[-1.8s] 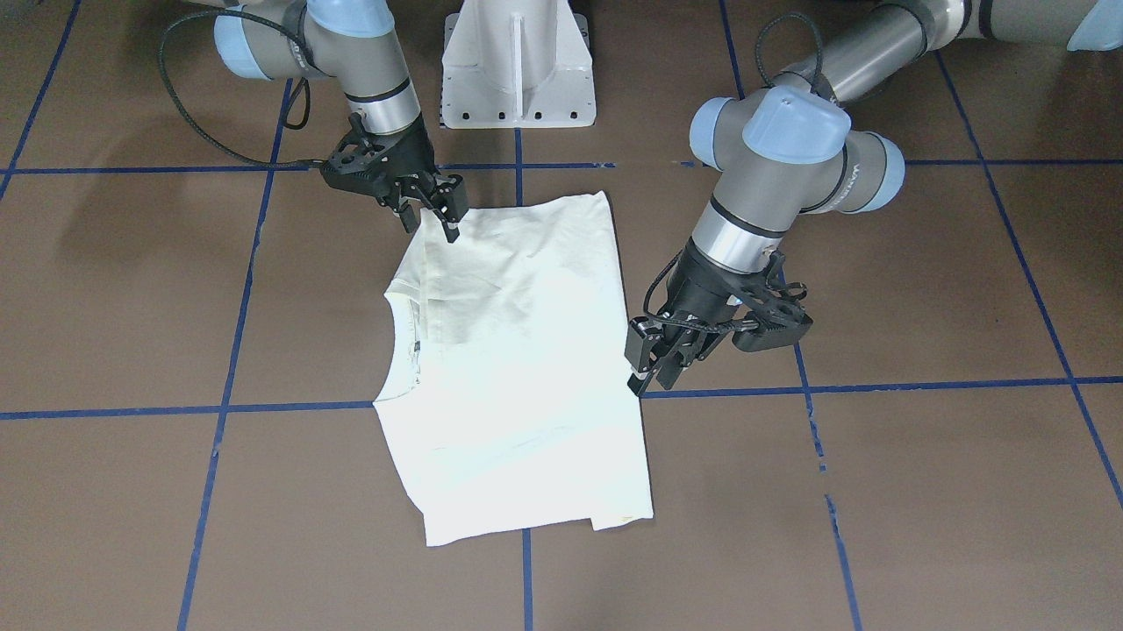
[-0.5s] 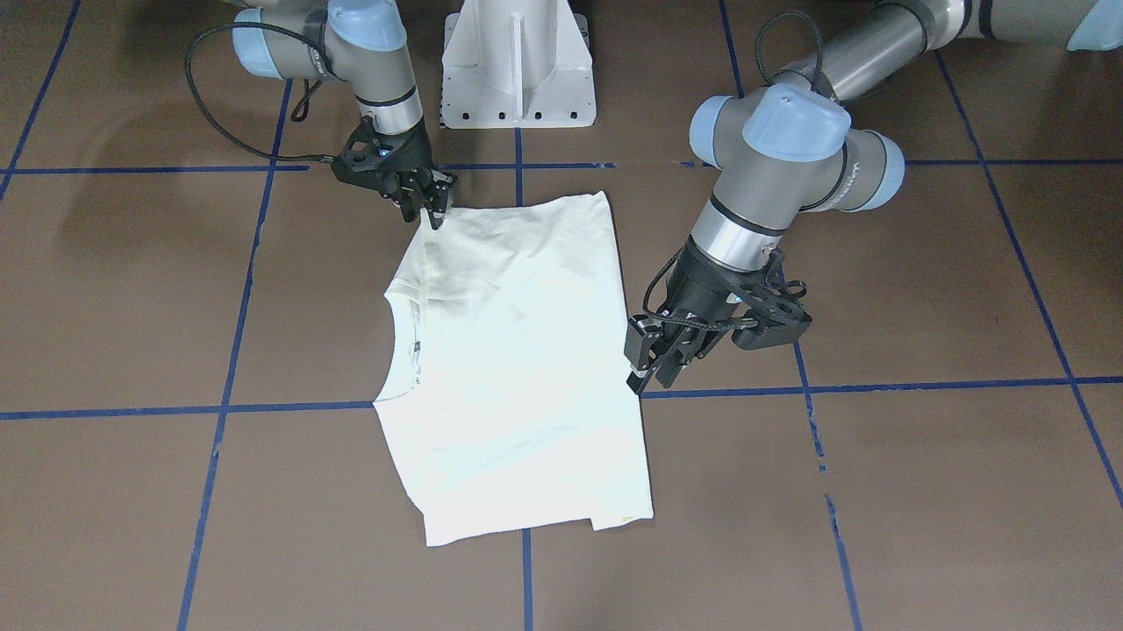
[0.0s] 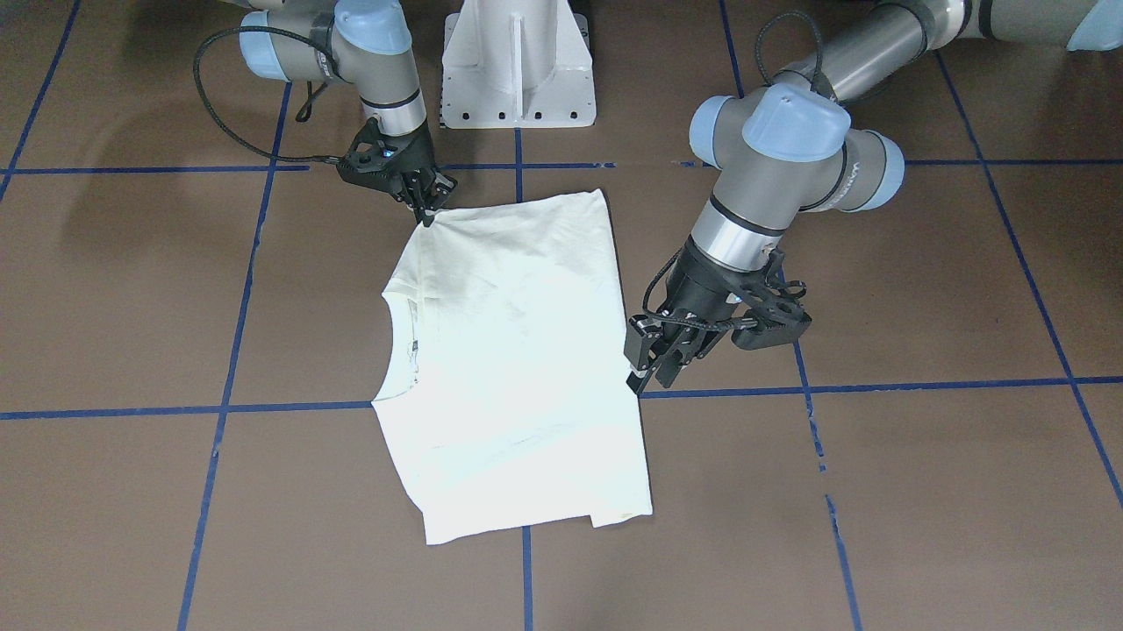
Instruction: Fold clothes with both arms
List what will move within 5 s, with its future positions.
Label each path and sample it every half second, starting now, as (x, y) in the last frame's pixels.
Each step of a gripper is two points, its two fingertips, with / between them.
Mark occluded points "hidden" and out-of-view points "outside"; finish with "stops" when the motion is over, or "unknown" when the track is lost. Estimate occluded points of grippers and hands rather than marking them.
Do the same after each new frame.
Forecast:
white T-shirt: (516, 366) (515, 363) (515, 360) (514, 358) (514, 358) (514, 358) (514, 358) (514, 358) (511, 346) (507, 325) (504, 298)
robot's left gripper: (659, 387)/(632, 392) (657, 384)/(630, 389) (639, 288)/(616, 292) (626, 231)/(603, 238) (616, 215)/(594, 222) (616, 213)/(596, 220) (617, 210)/(600, 217) (606, 208)/(603, 210) (604, 188)/(603, 188) (595, 167)/(595, 167) (591, 133)/(590, 133)
robot's right gripper: (431, 226)/(424, 224) (435, 219)/(432, 218) (438, 205)/(435, 205) (438, 202)/(436, 202) (439, 202)/(437, 201) (439, 202)/(437, 201) (440, 201)/(437, 201) (439, 202)/(437, 201) (425, 195)/(422, 195) (432, 169)/(430, 168) (428, 155)/(425, 155)

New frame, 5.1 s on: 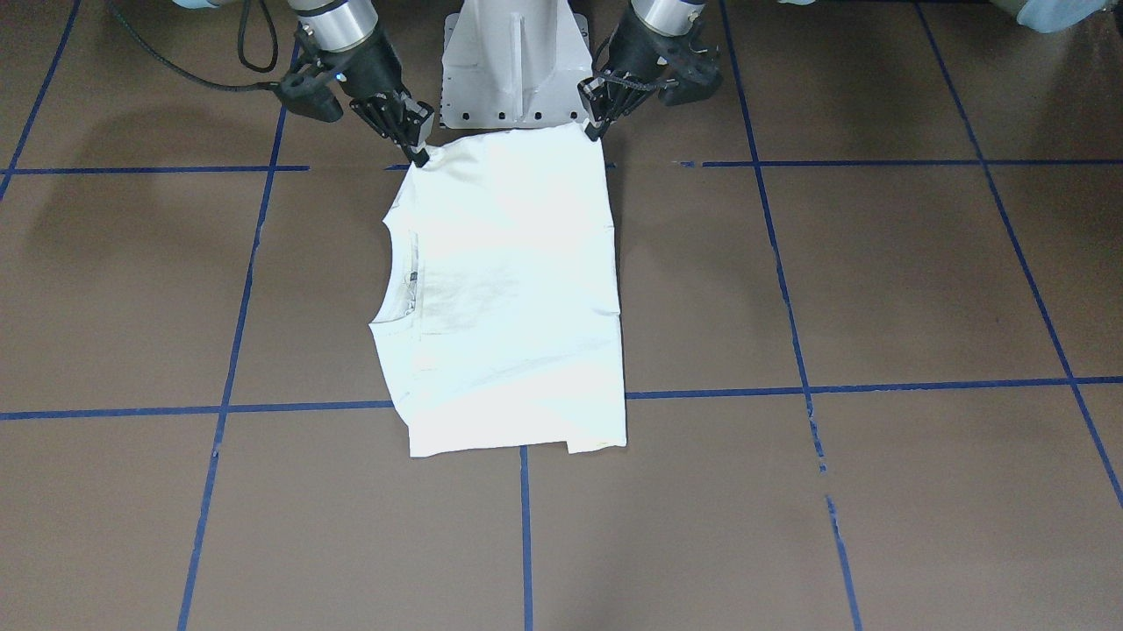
white T-shirt: (504, 294) (504, 324) (504, 353) (503, 377) (499, 383) (497, 387) (497, 387) (487, 381) stops
robot's left gripper: (591, 140)/(591, 140) (606, 237)/(605, 237) (611, 322)/(611, 322) (622, 370)/(619, 371) (662, 390)/(648, 393) (628, 359)/(628, 359) (583, 326)/(583, 326) (560, 299)/(560, 299) (546, 258)/(545, 258) (562, 255)/(560, 255) (601, 318)/(587, 319)
robot's right gripper: (425, 165)/(422, 164) (410, 285)/(408, 284) (415, 365)/(412, 363) (415, 397)/(412, 395) (403, 414)/(400, 412) stops

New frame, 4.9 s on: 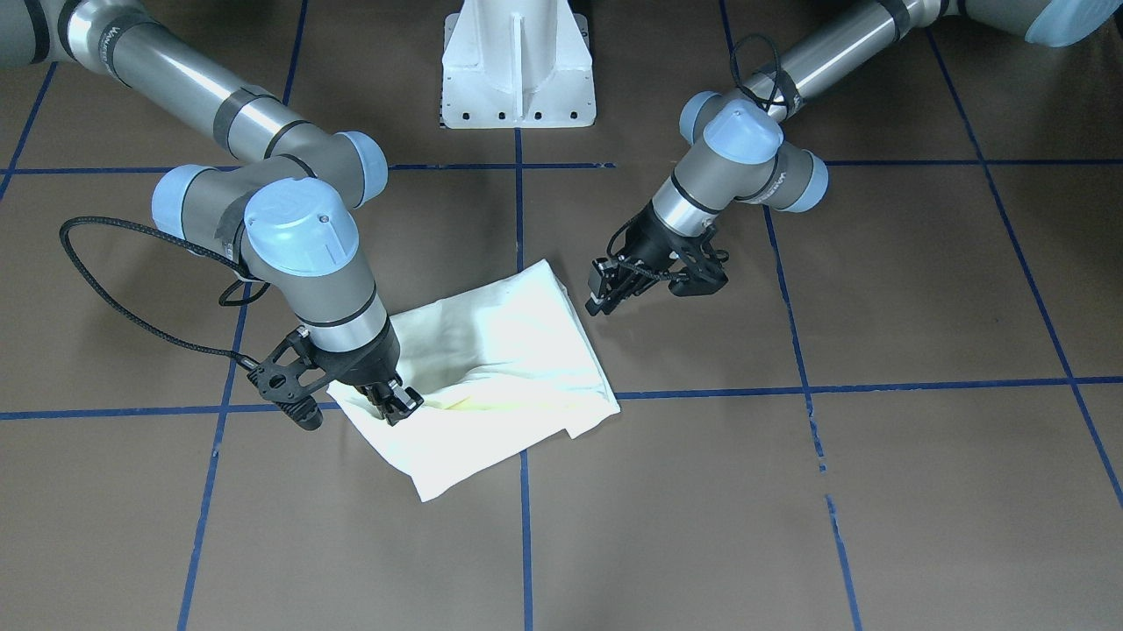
robot's left gripper: (599, 311)/(587, 312) (602, 343)/(589, 345) (596, 357)/(582, 359) (593, 366)/(580, 369) (597, 370)/(586, 373) (593, 375)/(593, 375) (601, 384)/(600, 384) (609, 388)/(609, 388) (619, 389)/(618, 389) (635, 387)/(612, 392) (569, 394)/(565, 395)
robot's right gripper: (397, 420)/(394, 418) (396, 420)/(394, 419) (396, 421)/(393, 419) (396, 421)/(394, 419) (397, 421)/(395, 419) (397, 420)/(395, 418) (403, 431)/(401, 429) (399, 451)/(396, 449) (408, 471)/(400, 465) (416, 495)/(363, 459) (356, 487)/(300, 451)

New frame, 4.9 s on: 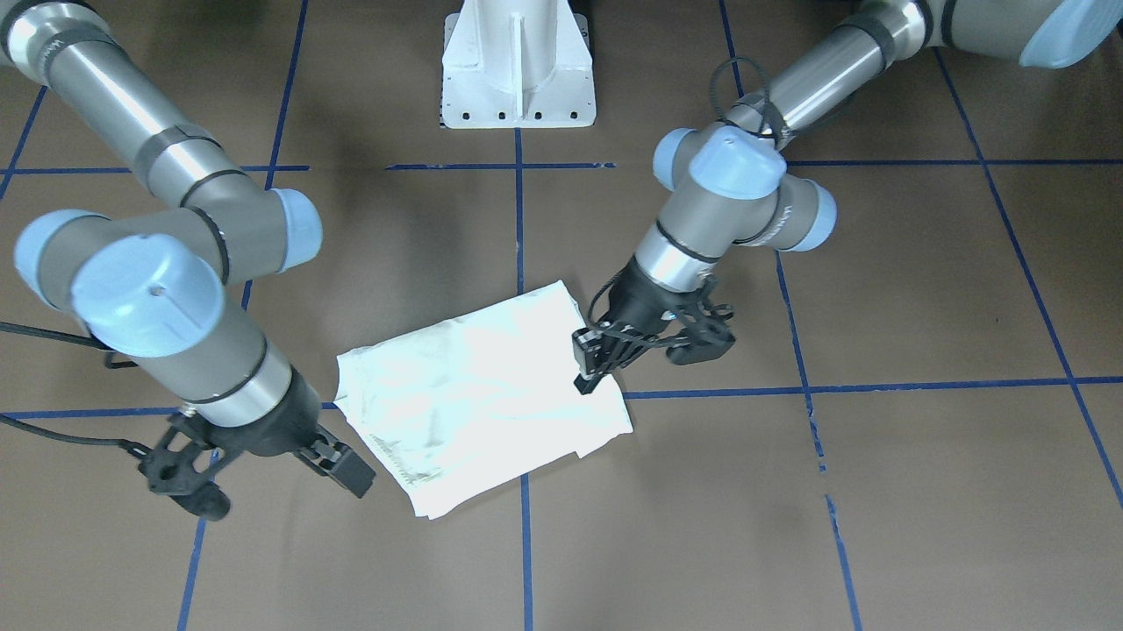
white T-shirt: (483, 396) (483, 396) (483, 396) (483, 396) (483, 396) (485, 394) (491, 387) (498, 380) (506, 371) (517, 359) (526, 349)
robot's left gripper: (582, 392)/(574, 393) (504, 396)/(503, 396) (472, 418)/(471, 418) (485, 463)/(484, 463) (530, 529)/(530, 529) (509, 419)/(509, 419) (531, 340)/(530, 340) (553, 322)/(553, 322) (570, 299)/(570, 299) (601, 287)/(601, 287) (614, 271)/(614, 271)
robot's right gripper: (364, 490)/(309, 453) (327, 480)/(272, 445) (314, 475)/(259, 441) (312, 466)/(258, 434) (321, 461)/(266, 430) (324, 460)/(269, 429) stops

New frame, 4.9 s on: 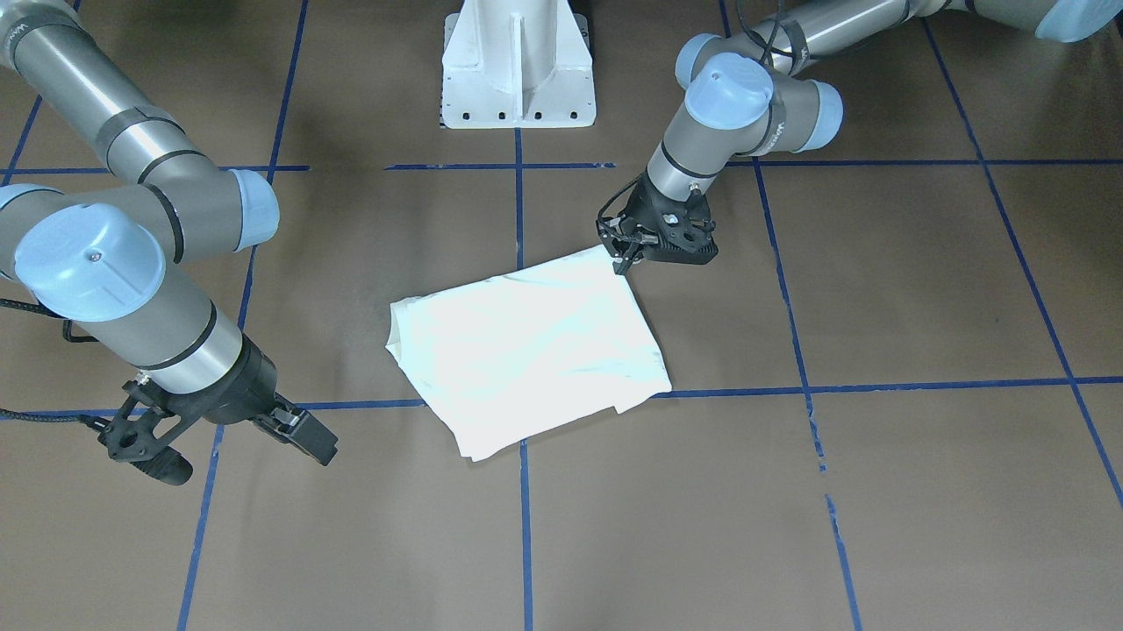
robot's left gripper: (617, 273)/(616, 273) (601, 260)/(600, 260) (606, 262)/(606, 262) (614, 262)/(614, 262) (625, 257)/(625, 257) (698, 274)/(698, 274) (908, 335)/(908, 335) outside outside outside outside
robot's right gripper: (329, 458)/(273, 427) (329, 456)/(274, 426) (331, 454)/(275, 424) (332, 454)/(276, 424) (328, 454)/(272, 424) (277, 451)/(221, 424) (84, 434)/(23, 416) outside outside outside outside

